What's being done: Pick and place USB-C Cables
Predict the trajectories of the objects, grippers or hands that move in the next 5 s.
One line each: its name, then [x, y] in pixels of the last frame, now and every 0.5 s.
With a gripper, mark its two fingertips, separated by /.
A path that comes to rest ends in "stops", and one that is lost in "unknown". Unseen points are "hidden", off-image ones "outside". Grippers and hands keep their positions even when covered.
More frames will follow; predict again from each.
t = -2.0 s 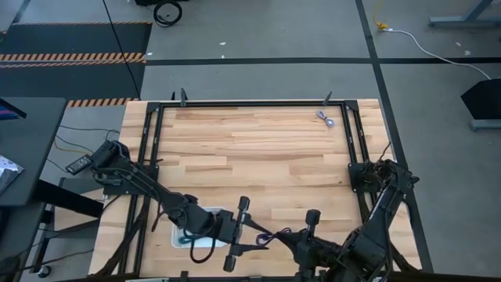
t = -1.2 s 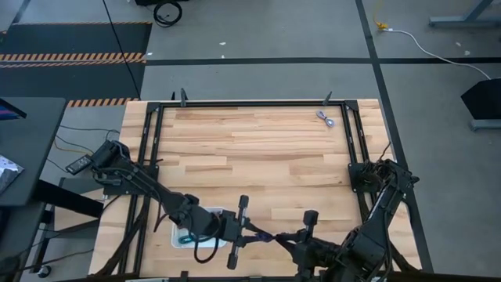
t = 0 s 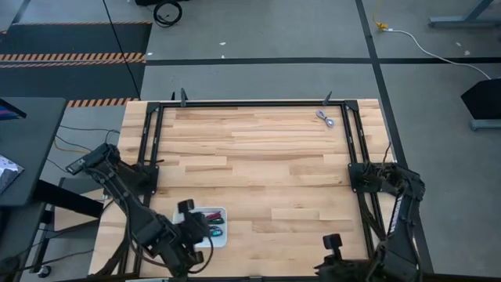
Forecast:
robot's left gripper: [210, 228]/[210, 229] [196, 227]/[196, 229] [204, 217]/[206, 227] [260, 221]/[260, 230] [280, 252]/[278, 261] [271, 279]/outside [268, 280]/outside [270, 272]/[269, 280] [280, 252]/[280, 261] [275, 247]/[276, 256] [269, 244]/[270, 252]
robot's right gripper: [317, 273]/[316, 269] [321, 278]/[321, 273] [318, 272]/[318, 267] [314, 233]/[315, 228] [299, 203]/[300, 198] [268, 175]/[267, 170] [274, 143]/[274, 139] [294, 122]/[295, 117] [313, 111]/[315, 107] [322, 116]/[326, 111] [317, 121]/[321, 116]

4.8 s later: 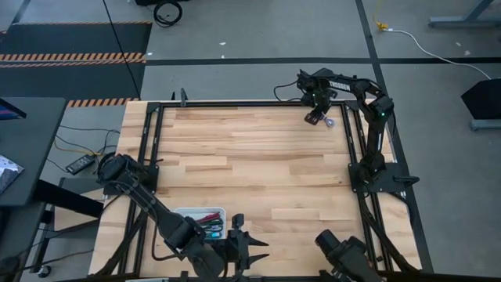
lavender coiled cable: [325, 118] [327, 119] [319, 122] [311, 125] [280, 131] [269, 164] [272, 188] [275, 198] [276, 201] [276, 202] [274, 205]
robot's left gripper: [269, 244]/[270, 253] [269, 243]/[270, 252] [270, 241]/[271, 250] [263, 233]/[265, 242] [250, 218]/[253, 226] [257, 206]/[260, 214] [257, 192]/[262, 201] [268, 190]/[274, 205] [275, 195]/[280, 211] [278, 195]/[281, 207] [278, 203]/[278, 205]
robot's right gripper: [319, 121]/[324, 115] [325, 121]/[330, 115] [325, 122]/[327, 119] [308, 127]/[308, 126] [279, 132]/[279, 130] [268, 170]/[268, 168] [274, 190]/[274, 188] [274, 202]/[274, 200] stops

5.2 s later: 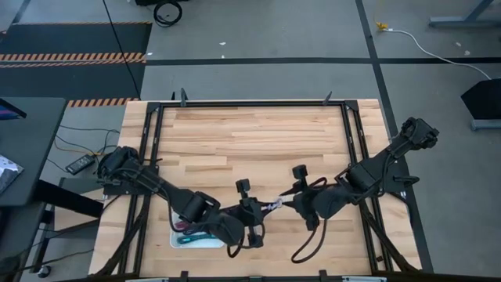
lavender coiled cable: [272, 206] hidden [188, 232] [192, 231] [197, 230] [205, 231] hidden hidden hidden hidden hidden
robot's left gripper: [276, 204]/[276, 205] [235, 215]/[235, 217] [207, 229]/[208, 231] [205, 230]/[205, 234] [205, 225]/[206, 235] [215, 211]/[215, 220] [236, 208]/[237, 218] [257, 236]/[256, 248] [266, 250]/[262, 263] [270, 270]/[262, 280] [259, 247]/[255, 257]
robot's right gripper: [282, 203]/[280, 196] [302, 205]/[299, 191] [304, 206]/[302, 193] [304, 206]/[301, 193] [303, 207]/[301, 194] stops

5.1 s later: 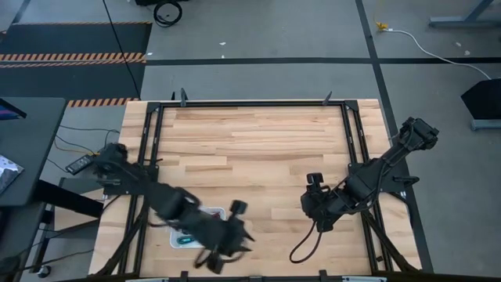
dark purple coiled cable: hidden hidden [208, 224] [208, 224] [208, 224] [209, 222] [230, 206] [244, 186] [250, 180] [257, 177] [261, 173]
lavender coiled cable: hidden hidden [213, 232] [213, 232] [213, 232] [215, 230] [234, 217] [247, 196] [251, 189] [256, 186] [259, 183]
white plastic container: [198, 227] [198, 227] [198, 227] [198, 227] [198, 227] [201, 225] [223, 210] [236, 188] [244, 181] [251, 178] [254, 174]
robot's left gripper: [255, 245]/[251, 254] [237, 214]/[236, 219] [222, 197]/[222, 201] [200, 201]/[201, 204] [200, 205]/[202, 215] [197, 206]/[198, 212] [217, 194]/[217, 194] [234, 172]/[234, 173] [241, 169]/[241, 169] [251, 159]/[251, 159] [252, 160]/[252, 160]

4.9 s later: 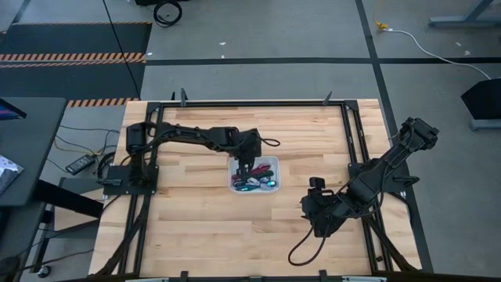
robot's left gripper: [253, 160]/[253, 160] [252, 156]/[252, 156] [253, 155]/[253, 156] [253, 153]/[253, 158] [252, 150]/[252, 155] [252, 150]/[252, 155] [251, 149]/[251, 154] [253, 146]/[253, 152] [237, 153]/[238, 158] [259, 169]/[259, 169] [249, 164]/[249, 164]
robot's right gripper: [302, 217]/[301, 203] [302, 217]/[300, 204] [304, 217]/[303, 203] [303, 217]/[302, 204] [303, 218]/[302, 204] [305, 220]/[303, 206] [305, 220]/[304, 207] [305, 220]/[303, 207] [310, 219]/[309, 205] [297, 190]/[297, 189] [274, 161]/[274, 161]

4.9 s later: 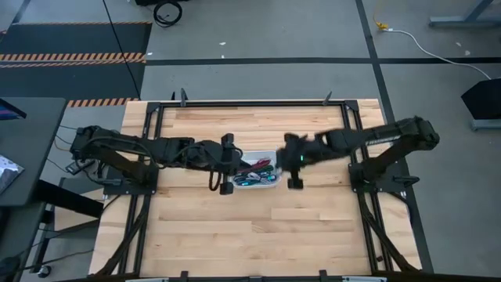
robot's left gripper: [253, 167]/[253, 167] [221, 159]/[221, 159] [206, 163]/[206, 163] [203, 168]/[203, 168] [204, 169]/[204, 169] [201, 167]/[201, 167] [199, 164]/[199, 164] [195, 166]/[195, 166] stops
robot's right gripper: [276, 169]/[276, 169] [294, 147]/[294, 147] [317, 156]/[317, 156] [310, 168]/[310, 168] stops

